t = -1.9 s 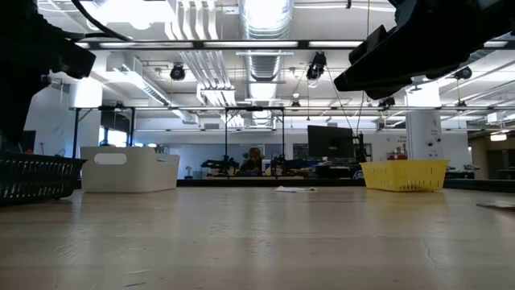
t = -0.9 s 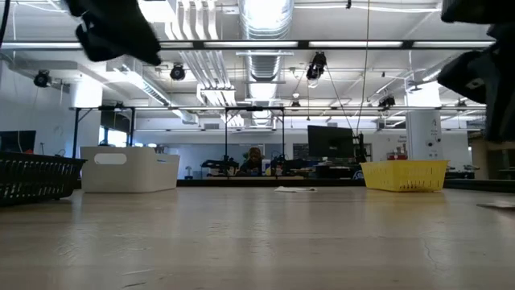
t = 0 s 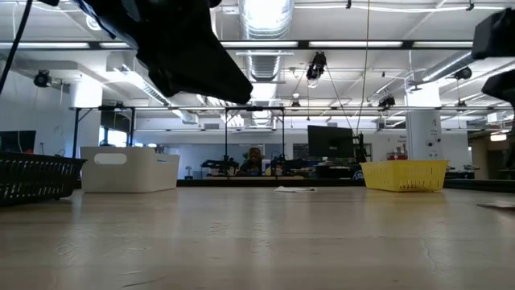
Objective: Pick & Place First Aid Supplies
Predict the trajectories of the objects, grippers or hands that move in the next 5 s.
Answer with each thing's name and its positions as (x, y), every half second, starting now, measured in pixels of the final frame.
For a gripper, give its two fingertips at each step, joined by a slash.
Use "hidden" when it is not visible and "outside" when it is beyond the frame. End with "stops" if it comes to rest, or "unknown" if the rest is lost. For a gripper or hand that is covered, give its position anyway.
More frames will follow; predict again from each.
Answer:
striped bandage strip packet: (512, 207) (510, 207) (476, 207) (443, 208) (422, 208) (392, 209) (356, 211) (351, 210) stops
robot's left gripper: (245, 94)/(248, 87) (267, 104)/(271, 97) (268, 125)/(273, 121) (273, 134)/(279, 130) (286, 120)/(293, 116) (309, 90)/(314, 82) (307, 147)/(312, 143) (321, 175)/(321, 175) (324, 175)/(324, 174) (325, 178)/(325, 178) (325, 188)/(325, 188)
robot's right gripper: outside (492, 214)/(488, 211) (414, 205)/(413, 203) (366, 185)/(365, 185) (409, 171)/(408, 171) (411, 215)/(411, 215) (356, 208)/(356, 208) (357, 173)/(357, 173) (399, 145)/(399, 145) (404, 147)/(404, 147) (404, 124)/(403, 124)

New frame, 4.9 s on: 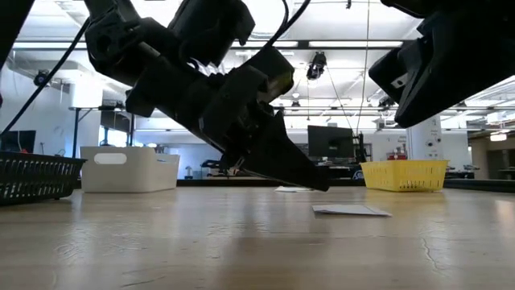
striped bandage strip packet: (351, 210) (356, 209) (352, 209) (353, 209) (354, 209) (352, 209) (346, 210) (337, 211) (334, 212) (331, 207) (338, 207)
robot's left gripper: (324, 181)/(324, 181) (330, 206)/(330, 206) (321, 215)/(321, 215) (318, 220)/(318, 220) (318, 223)/(318, 223) (319, 222)/(319, 222) (320, 220)/(320, 220) (319, 200)/(319, 200) (311, 190)/(311, 190) (293, 207)/(293, 207) (287, 237)/(287, 237)
robot's right gripper: (403, 123)/(403, 123) (410, 133)/(410, 133) (432, 163)/(432, 163) (420, 200)/(419, 200) (416, 209)/(396, 196) (390, 222)/(370, 205) (386, 223)/(366, 206) (395, 231)/(376, 214) (398, 233)/(376, 215) (395, 231)/(375, 215) (373, 226)/(355, 210)

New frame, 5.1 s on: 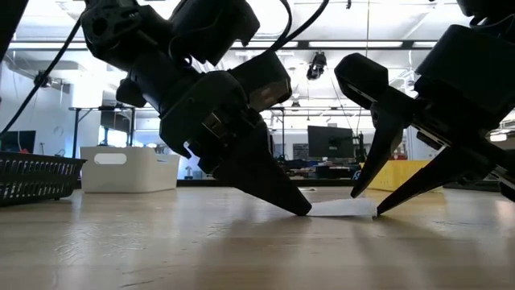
striped bandage strip packet: (340, 208) (346, 205) (333, 195) (331, 170) (340, 136) (342, 116) (344, 97) (348, 91) (354, 104) (365, 101) (376, 97)
robot's left gripper: (288, 236)/(288, 236) (297, 229)/(297, 229) (293, 189)/(293, 189) (270, 167)/(270, 167) (261, 130)/(261, 130) (261, 126)/(261, 126) (265, 127)/(265, 127) (275, 126)/(275, 126) (262, 133)/(262, 133) (247, 84)/(247, 84) (246, 82)/(246, 82)
robot's right gripper: (371, 225)/(353, 210) (361, 216)/(351, 207) (357, 191)/(357, 191) (355, 170)/(354, 170) (363, 105)/(363, 105) (366, 53)/(366, 53) (356, 53)/(356, 53) (355, 87)/(355, 87) (360, 98)/(360, 97) (370, 90)/(370, 90) (386, 71)/(386, 71)

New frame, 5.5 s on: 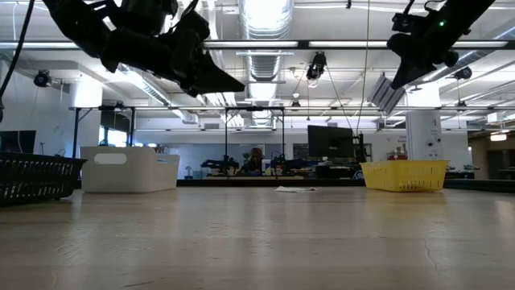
striped bandage strip packet: (386, 94) (398, 132) (402, 152) (401, 158) hidden hidden hidden hidden hidden hidden hidden
robot's left gripper: (242, 87)/(242, 87) (244, 79)/(244, 79) (243, 78)/(243, 78) (244, 77)/(244, 77) (244, 76)/(244, 76) (242, 80)/(242, 80) (238, 93)/(238, 93) (231, 107)/(231, 107) (228, 111)/(228, 111) stops
robot's right gripper: (393, 88)/(393, 88) (404, 123)/(404, 123) (400, 142)/(400, 142) (405, 148)/(405, 148) (403, 145)/(408, 145) (369, 90)/(373, 94) (350, 110)/(351, 111) (318, 118)/(318, 118) (295, 121)/(298, 122) (289, 155)/(296, 158) (283, 176)/(288, 177)

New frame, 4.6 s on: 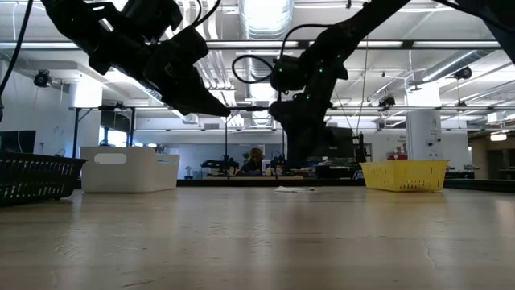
white wrapped adhesive bandage: (291, 189) (291, 189) (291, 189) (290, 189) (289, 189) (288, 189) (288, 184) (288, 163) (289, 130) (295, 114) (277, 89)
robot's left gripper: (227, 113)/(227, 113) (227, 113)/(227, 113) (227, 113)/(227, 113) (227, 113)/(227, 113) (227, 113)/(227, 113) (227, 113)/(227, 113) (227, 113)/(227, 113) (226, 114)/(226, 114) (226, 115)/(226, 113) (218, 106)/(214, 101) (233, 83)/(230, 78)
robot's right gripper: (290, 161)/(296, 164) (281, 175)/(286, 177) (280, 183)/(285, 184) (279, 186)/(284, 188) (283, 185)/(288, 188) (284, 186)/(286, 187) (288, 185)/(288, 185) (283, 157)/(283, 157) (285, 122)/(285, 122) (293, 107)/(293, 107) (278, 76)/(278, 76)

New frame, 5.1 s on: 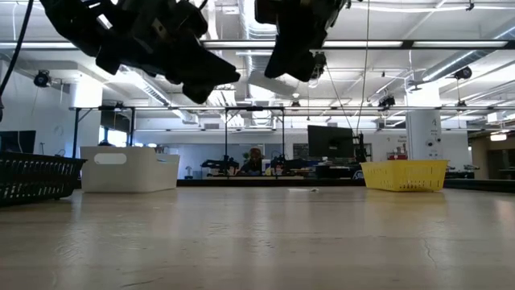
white wrapped adhesive bandage: (272, 84) (260, 84) (252, 79) (246, 80) (245, 88) (226, 103) (168, 111) (92, 107) (28, 123) (8, 135) hidden
robot's left gripper: (236, 77)/(234, 72) (237, 76)/(234, 70) (239, 79)/(237, 74) (240, 75)/(238, 72) (239, 74)/(239, 74) (227, 95)/(227, 95) (181, 97)/(181, 97) (91, 88)/(91, 88) (32, 113)/(32, 113) (5, 130)/(6, 128) (32, 108)/(34, 103)
robot's right gripper: (273, 75)/(273, 75) (259, 73)/(259, 73) (258, 72)/(258, 72) (250, 67)/(250, 67) (250, 67)/(250, 67) (298, 92)/(298, 96) (333, 115)/(331, 117) (363, 142)/(361, 143) (365, 139)/(364, 140) (395, 123)/(394, 124) (383, 94)/(383, 97)

